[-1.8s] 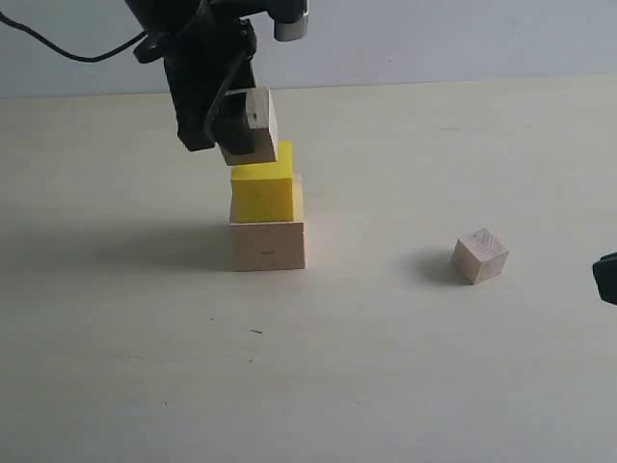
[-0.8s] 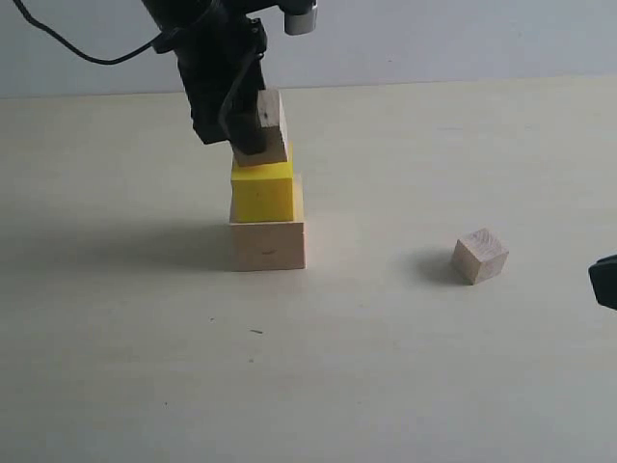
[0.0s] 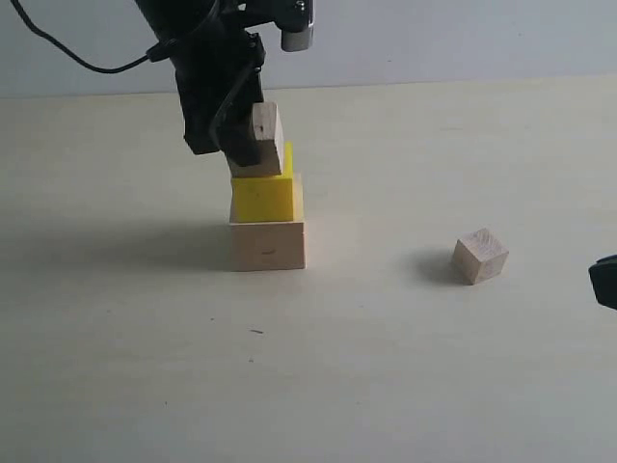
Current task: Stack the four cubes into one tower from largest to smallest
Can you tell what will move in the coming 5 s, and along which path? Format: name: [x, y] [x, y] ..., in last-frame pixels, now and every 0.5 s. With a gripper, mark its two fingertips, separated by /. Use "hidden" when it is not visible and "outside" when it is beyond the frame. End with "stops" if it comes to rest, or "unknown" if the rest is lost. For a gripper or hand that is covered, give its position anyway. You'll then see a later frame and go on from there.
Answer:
robot's left gripper: [260, 121]/[254, 165] [263, 117]/[258, 161] [262, 117]/[258, 161] [262, 115]/[259, 164] [261, 114]/[259, 163] [248, 82]/[247, 135] outside outside outside outside outside
robot's right gripper: [593, 292]/[593, 292] [593, 292]/[593, 292] [593, 292]/[593, 292] [593, 292]/[593, 292] [593, 292]/[593, 292] [593, 292]/[593, 292] [595, 224]/[596, 224] [598, 164]/[599, 163] [594, 140]/[595, 140] outside [608, 110]/[609, 110]

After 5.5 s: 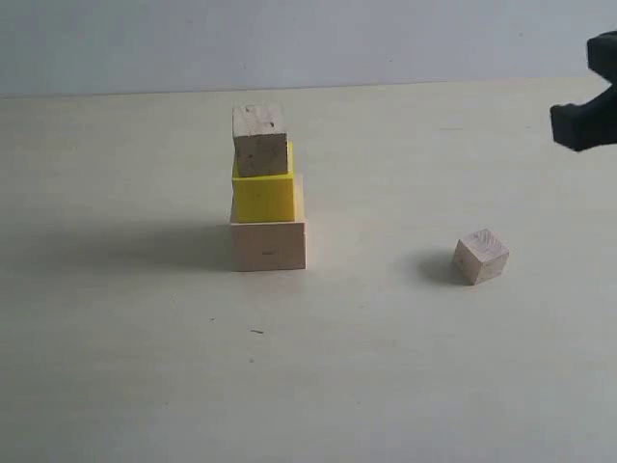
robot's right gripper: [598, 42]/[599, 42] [470, 84]/[471, 84] outside outside outside outside outside [573, 158]/[573, 158] [509, 200]/[509, 200] [462, 201]/[462, 201] [548, 140]/[548, 140]

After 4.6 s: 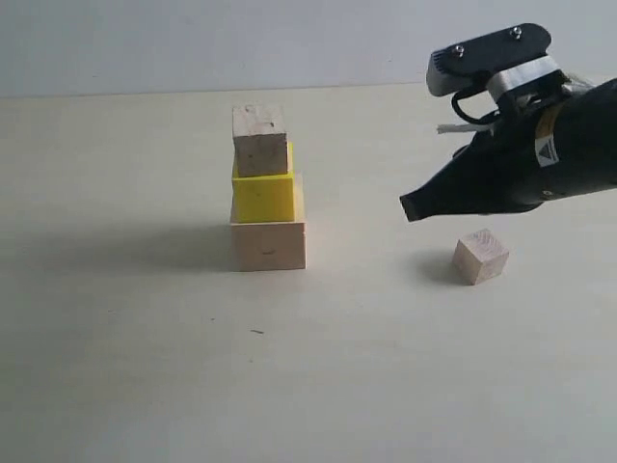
small wooden cube: [480, 257] [480, 257] [480, 257] [480, 257] [480, 257] [480, 257] [481, 258] [485, 258] [534, 88] [420, 1] [354, 22]
robot's right gripper: [449, 190]/[449, 190] [556, 142]/[557, 142] [488, 223]/[517, 213] [465, 235]/[510, 217] [461, 265]/[506, 245] [458, 261]/[503, 240] [455, 272]/[499, 253] [465, 270]/[497, 255] [515, 93]/[554, 74] outside outside

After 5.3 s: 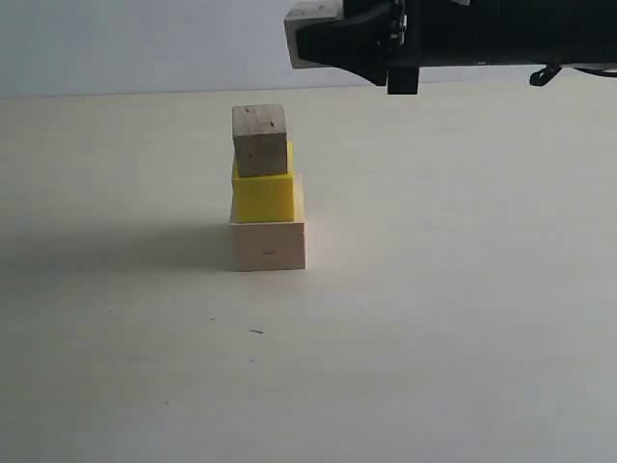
small wooden cube: [314, 35] [296, 50] [270, 66] [256, 79] [251, 81] [250, 96] [243, 99] [243, 100] [244, 103] stops
robot's right gripper: [294, 42]/[307, 18] [290, 31]/[303, 8] [247, 83]/[256, 58] [234, 89]/[243, 62] [233, 96]/[241, 70] [227, 111]/[235, 86] [225, 113]/[233, 87] [225, 115]/[233, 89] [228, 129]/[235, 97] [232, 105]/[241, 66] [332, 31]/[332, 31]

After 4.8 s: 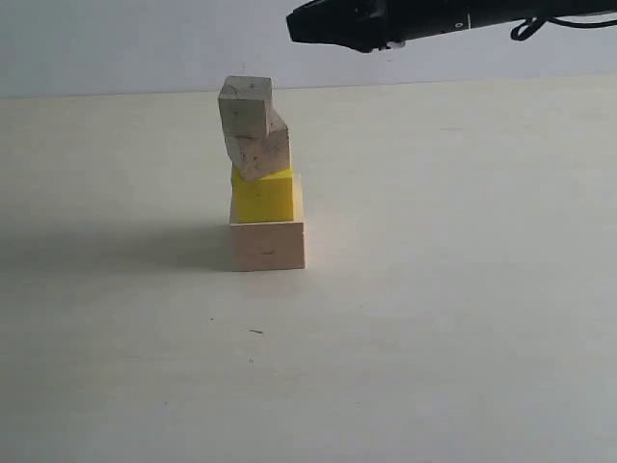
robot's left gripper: outside outside outside [124, 117]/[124, 117] [177, 117]/[177, 117] [207, 121]/[208, 121] [213, 122]/[213, 122] [220, 129]/[220, 129] [219, 128]/[219, 128] [233, 129]/[233, 129] [239, 137]/[240, 137]
robot's right gripper: [283, 28]/[290, 21] outside [435, 95]/[436, 95] [371, 117]/[372, 117] [339, 119]/[340, 119] [309, 118]/[309, 118] [305, 129]/[305, 129] [302, 130]/[302, 130] [285, 139]/[285, 139] [286, 143]/[286, 143] [288, 148]/[288, 148]

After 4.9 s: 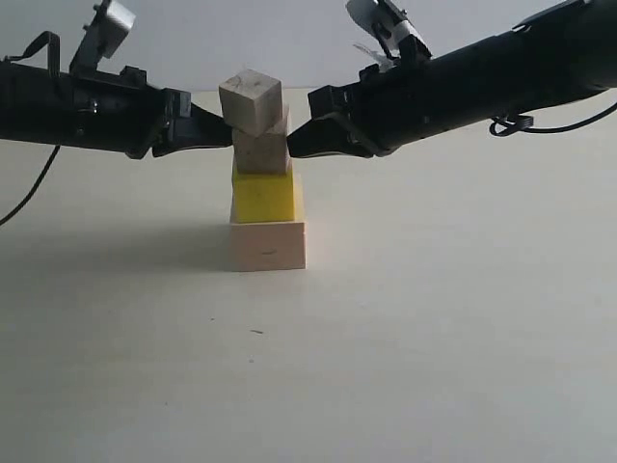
robot's left gripper: [239, 137]/[240, 137] [239, 146]/[240, 146] [238, 144]/[238, 144] [237, 147]/[237, 147] [201, 114]/[201, 114] [207, 105]/[208, 105] [227, 108]/[227, 108] stops
robot's right gripper: [288, 148]/[288, 148] [291, 147]/[292, 147] [291, 144]/[292, 144] [291, 136]/[291, 136] [304, 124]/[304, 124] [291, 104]/[291, 104] [287, 98]/[287, 98] [282, 108]/[282, 108] [282, 98]/[283, 98] [275, 98]/[275, 98] [273, 94]/[274, 94]

